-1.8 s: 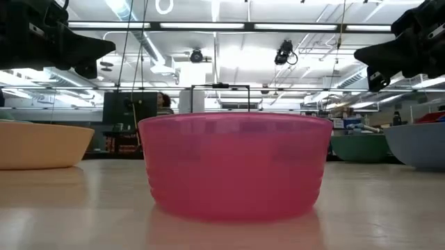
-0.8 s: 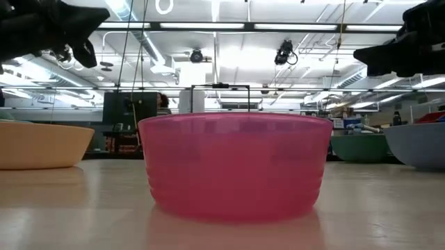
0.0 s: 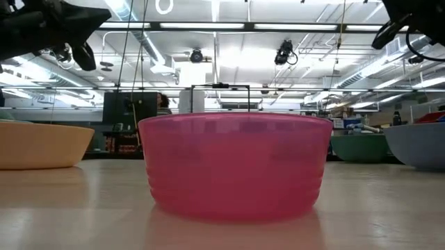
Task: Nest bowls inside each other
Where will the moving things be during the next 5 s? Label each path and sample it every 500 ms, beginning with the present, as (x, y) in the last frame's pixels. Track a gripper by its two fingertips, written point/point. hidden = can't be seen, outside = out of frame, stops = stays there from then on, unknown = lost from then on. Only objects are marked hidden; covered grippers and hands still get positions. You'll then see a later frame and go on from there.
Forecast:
light orange bowl: (21, 145) (21, 145) (21, 145) (21, 145) (21, 145) (21, 145) (21, 145) (21, 145) (22, 119) (1, 15) hidden
robot's left gripper: (105, 7)/(104, 6) (98, 6)/(98, 5) (94, 57)/(94, 56) (92, 101)/(92, 101) (75, 95)/(75, 95) (59, 103)/(61, 101) (50, 124)/(51, 126) (25, 144)/(24, 148) outside outside outside
robot's right gripper: outside outside (338, 34)/(338, 34) (313, 39)/(313, 39) (298, 39)/(298, 39) (297, 41)/(297, 41) (297, 41)/(297, 41) (297, 41)/(297, 41) (297, 43)/(297, 43) (297, 48)/(297, 48) (297, 52)/(297, 52)

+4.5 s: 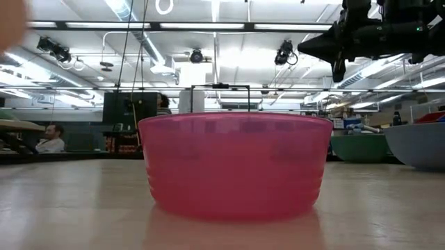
light orange bowl: (1, 15) hidden hidden hidden hidden (61, 135) (110, 136) (143, 138) stops
large grey bowl: hidden hidden hidden hidden hidden (60, 145) (109, 146) (144, 147) stops
robot's left gripper: outside outside outside outside outside (49, 169)/(49, 169) (179, 158)/(179, 158) (201, 110)/(201, 109) (191, 7)/outside outside outside
robot's right gripper: (297, 48)/(297, 48) (297, 52)/(297, 52) (298, 47)/(298, 47) (297, 49)/(297, 49) (298, 45)/(298, 45) (300, 37)/(300, 37) (302, 33)/(302, 33) (303, 46)/(303, 46) (311, 96)/(311, 97) (326, 115)/(330, 116) (344, 135)/(351, 132)

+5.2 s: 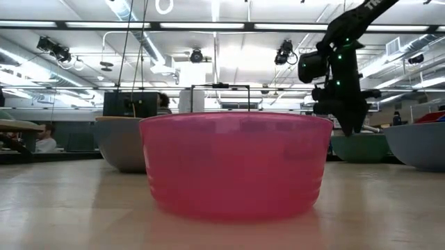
light orange bowl: (144, 138) (144, 138) (144, 138) (144, 138) (144, 138) (147, 138) (150, 137) stops
large grey bowl: (145, 147) (145, 147) (145, 147) (145, 147) (145, 147) (148, 146) (151, 146) stops
green bowl: (361, 148) (366, 147) (372, 145) (337, 135) (268, 79) (226, 83) (191, 105) (157, 127) stops
robot's right gripper: (348, 137)/(355, 135) (347, 141)/(354, 140) (352, 145)/(352, 145) (324, 131)/(324, 131) (262, 52)/(262, 52) (178, 30)/(178, 30) (167, 71)/(168, 72) (210, 39)/(217, 49) (299, 53)/(303, 56) (397, 104)/(406, 107) (430, 138)/(440, 138)

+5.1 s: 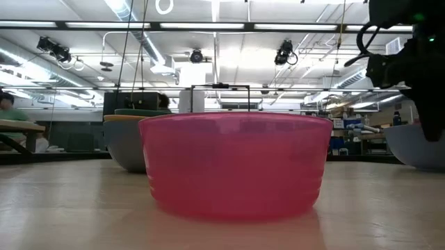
blue-grey bowl: (432, 147) (372, 107) (266, 64) (214, 74) (172, 80) (168, 102) stops
robot's right gripper: (433, 142)/(441, 142) (373, 114)/(373, 114) (247, 48)/(247, 48) (169, 50)/(169, 50) (150, 64)/(150, 64) (146, 89)/(149, 91) (160, 58)/(174, 70) (260, 37)/(261, 39) outside (420, 14)/(420, 14) (408, 62)/(408, 62)

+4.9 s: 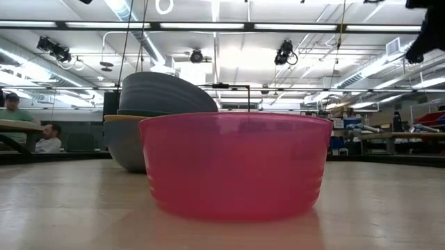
blue-grey bowl: (168, 102) (168, 102) (168, 102) (168, 102) (168, 102) (168, 102) (168, 102) (168, 102) (168, 102) (169, 107) (170, 115)
salmon pink bowl: hidden hidden hidden hidden hidden hidden hidden hidden (201, 35) (191, 57) (173, 94)
robot's right gripper: (409, 56)/(409, 56) (408, 35)/(408, 35) outside outside outside outside outside outside (227, 36)/(227, 36) (180, 76)/(180, 76) (178, 106)/(178, 106)

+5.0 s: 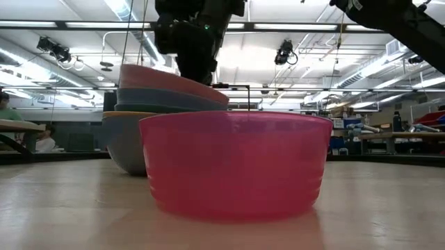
robot's right gripper: (178, 106)/(178, 106) (186, 103)/(189, 107) (220, 61)/(223, 65) (258, 92)/(259, 96) (280, 137)/(280, 139) (284, 162)/(284, 161) (248, 98)/(248, 98) (186, 23)/(186, 23) (177, 41)/(183, 54) (224, 94)/(227, 97) (236, 135)/(237, 136)

